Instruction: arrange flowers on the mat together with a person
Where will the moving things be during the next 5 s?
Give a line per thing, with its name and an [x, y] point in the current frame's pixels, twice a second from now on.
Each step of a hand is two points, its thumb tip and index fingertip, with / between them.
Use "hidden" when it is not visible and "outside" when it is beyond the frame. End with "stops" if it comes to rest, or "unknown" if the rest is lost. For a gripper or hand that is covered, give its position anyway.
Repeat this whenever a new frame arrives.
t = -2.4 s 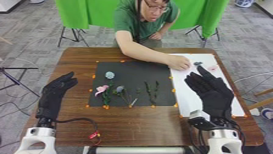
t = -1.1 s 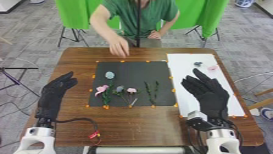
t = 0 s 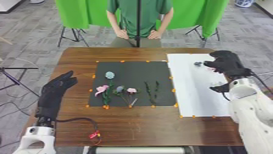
pink rose head: [213, 68] [213, 68] [213, 68] [213, 68] hidden hidden hidden [150, 76] [150, 82] [153, 85] [154, 85]
right black-gloved robot hand: [204, 63]/[209, 54] [215, 58]/[222, 50] [211, 66]/[216, 60] [209, 71]/[212, 67] [206, 63]/[206, 60] [191, 56]/[188, 52] [166, 67]/[164, 64] [151, 77]/[148, 73] [150, 82]/[147, 79] [151, 84]/[147, 81] [165, 71]/[162, 61]

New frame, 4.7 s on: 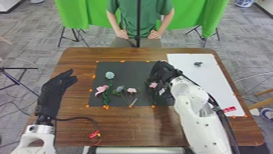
dark blue flower head: [198, 64] [198, 64] [198, 64] [198, 64] [198, 64] [193, 58] hidden [162, 92] stops
right black-gloved robot hand: [151, 83]/[147, 81] [175, 63]/[172, 47] [203, 59]/[197, 52] [224, 72]/[214, 77] [218, 70]/[209, 76] [212, 70]/[204, 76] [208, 71]/[200, 77] [205, 72]/[198, 78] [203, 73]/[196, 79] [202, 73]/[195, 79] [200, 75]/[194, 80]
human hand on the left: [126, 32]/[128, 38] [126, 31]/[128, 38] [113, 34]/[112, 40] [120, 46]/[122, 53] [199, 62]/[206, 60] [193, 57]/[196, 57] [165, 90]/[170, 92] [147, 60]/[147, 65] outside [125, 32]/[127, 38] [125, 32]/[127, 38]

